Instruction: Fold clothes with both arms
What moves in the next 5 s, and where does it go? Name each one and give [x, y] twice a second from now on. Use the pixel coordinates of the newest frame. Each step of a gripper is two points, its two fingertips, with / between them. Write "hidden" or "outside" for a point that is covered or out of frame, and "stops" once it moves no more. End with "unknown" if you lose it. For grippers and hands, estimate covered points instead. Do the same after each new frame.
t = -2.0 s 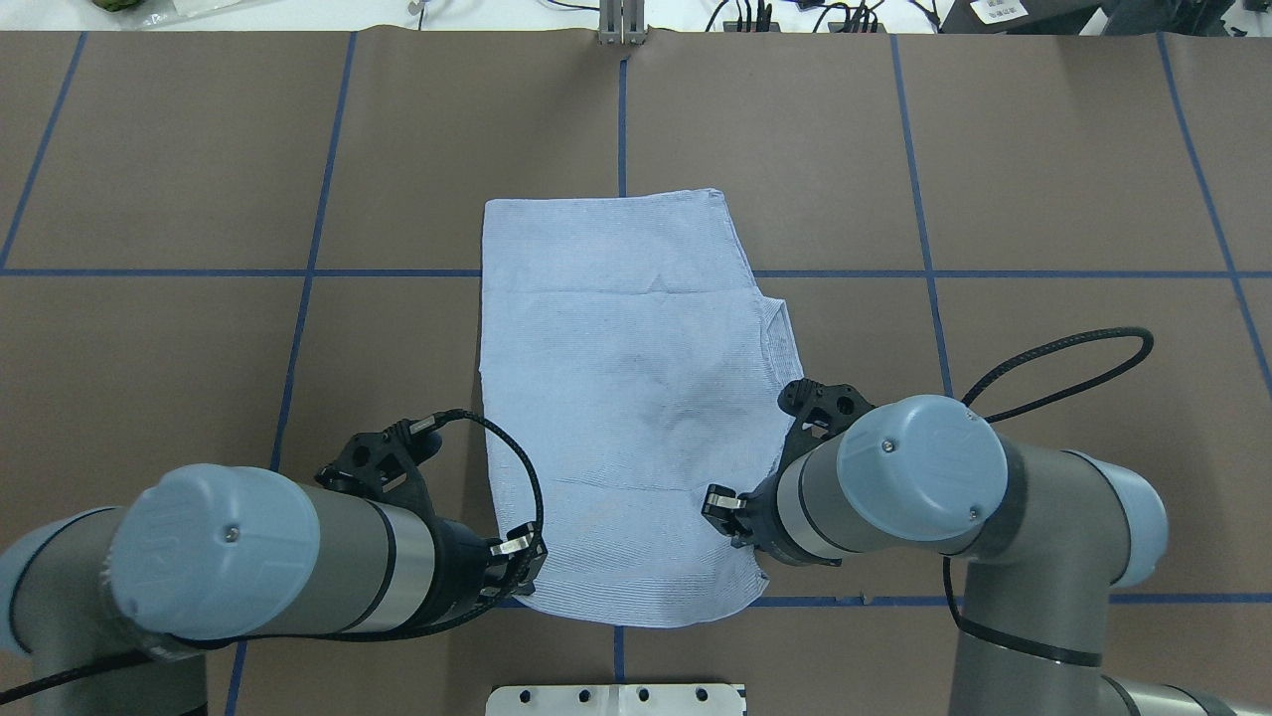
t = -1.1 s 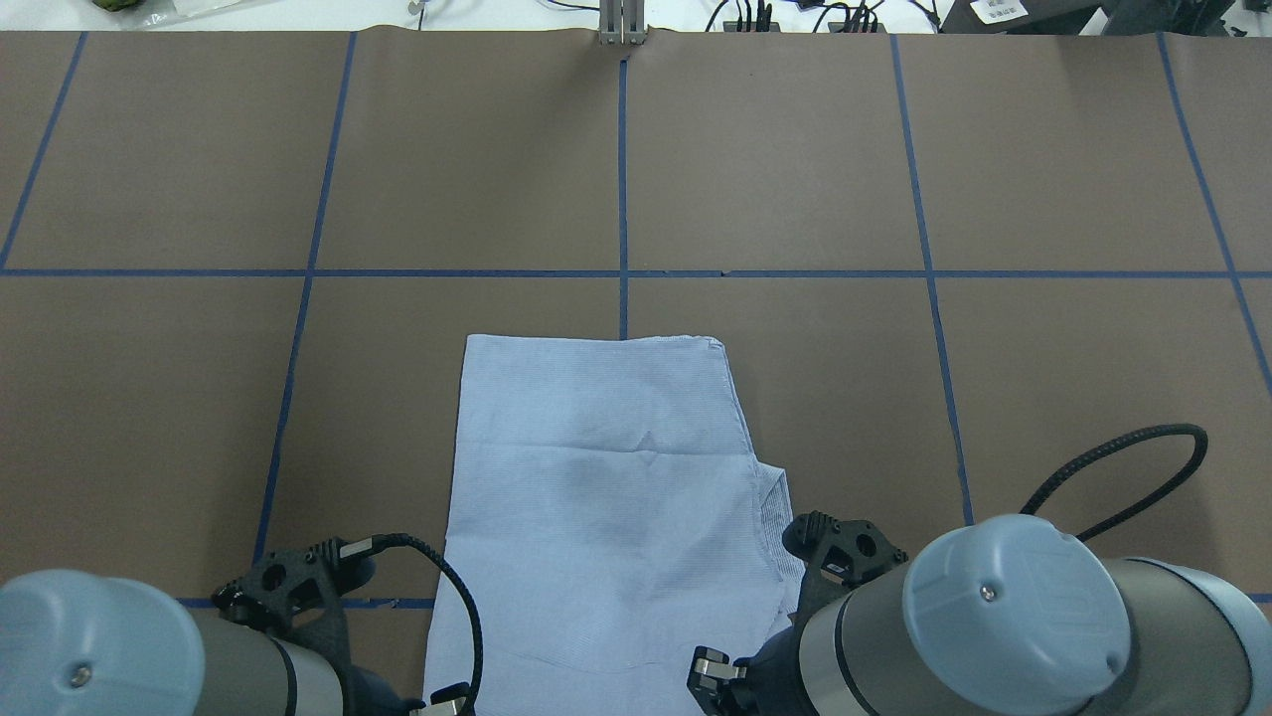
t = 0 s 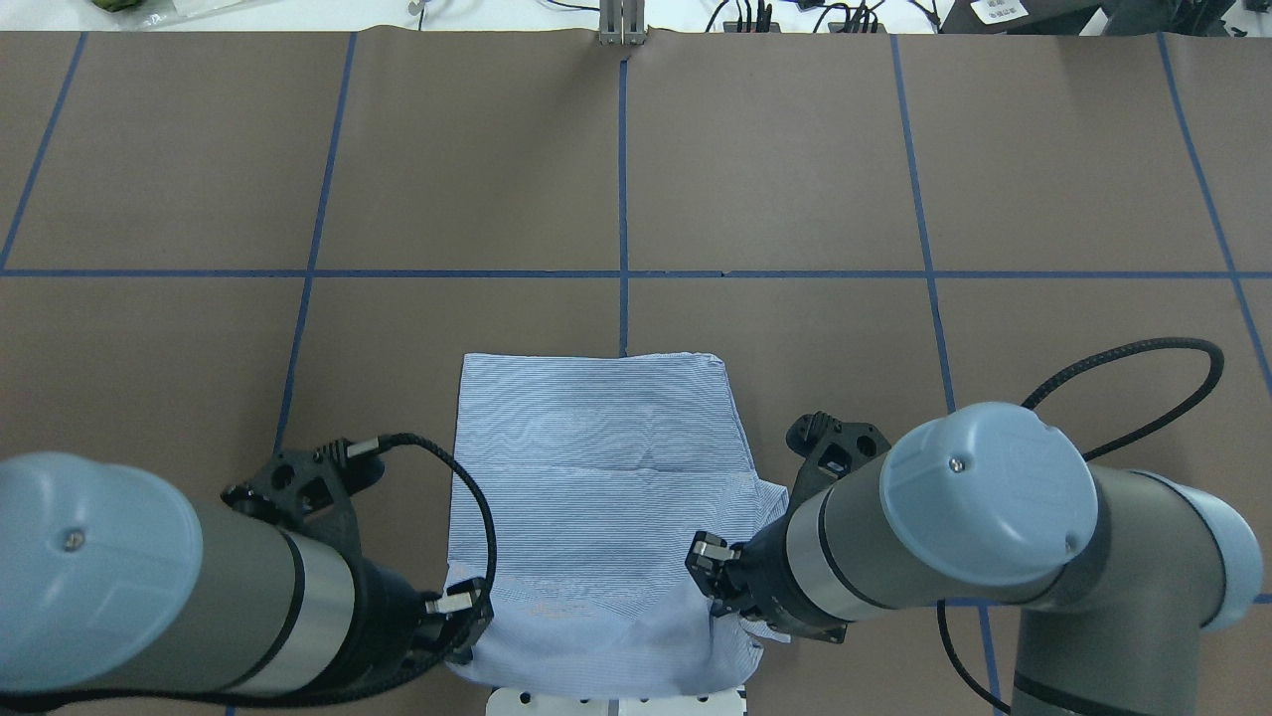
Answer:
light blue striped shirt: [606, 527] [609, 502] [612, 476] [612, 455] [605, 449] [602, 442] [601, 433] [597, 422] stops
robot's left gripper: [462, 653]/[464, 652] [464, 506]/[465, 506] [467, 428]/[468, 427] [452, 405]/[453, 405] [433, 414]/[435, 414] [431, 417]/[433, 417] [439, 396]/[441, 395] [376, 329]/[418, 306] [297, 273]/[372, 235] [276, 263]/[353, 227] [274, 263]/[351, 227]
robot's right gripper: [719, 607]/[724, 610] [715, 488]/[719, 491] [703, 405]/[707, 407] [687, 350]/[691, 353] [655, 327]/[659, 329] [642, 318]/[645, 320] [641, 308]/[647, 311] [620, 285]/[671, 314] [572, 338]/[644, 367] [553, 358]/[625, 367] [559, 277]/[629, 271]

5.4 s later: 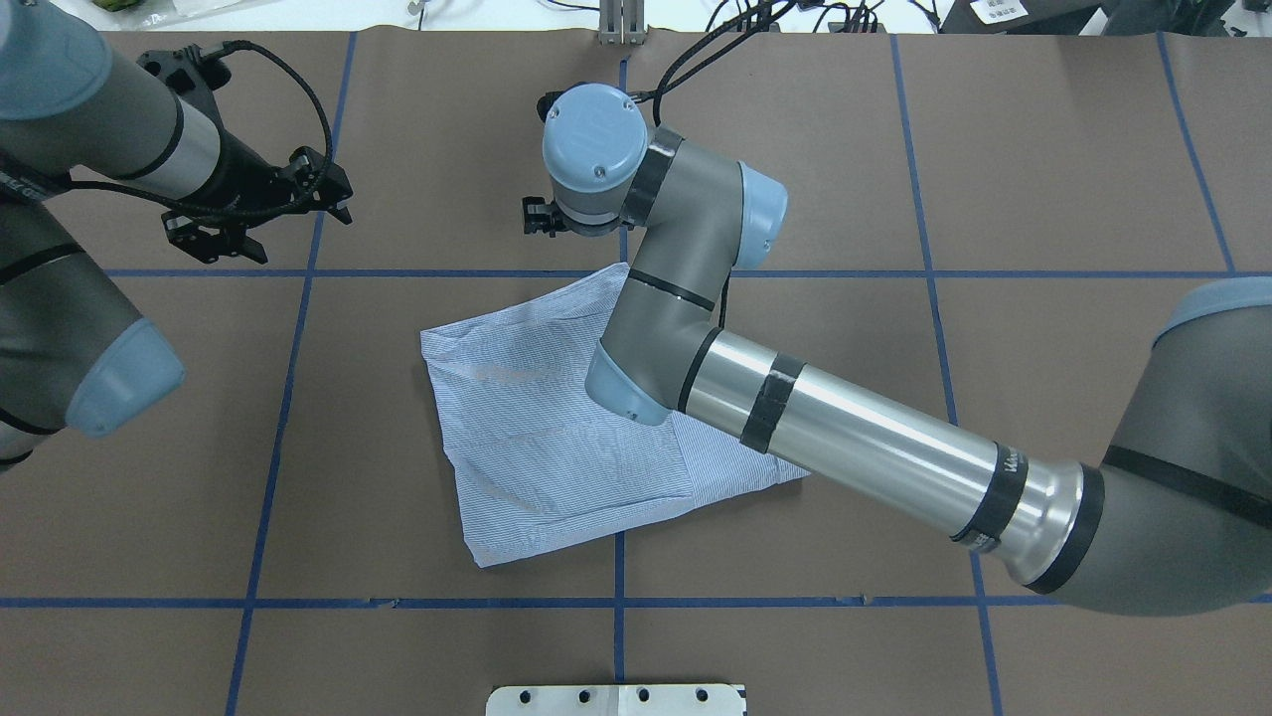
robot's left gripper: [267, 253]/[344, 219] [178, 176]/[263, 160] outside/[44, 92] outside outside outside outside outside stops
robot's right gripper: [557, 229]/[628, 223] [680, 146]/[757, 138] [1033, 68]/[1118, 46] outside outside outside outside outside outside outside outside

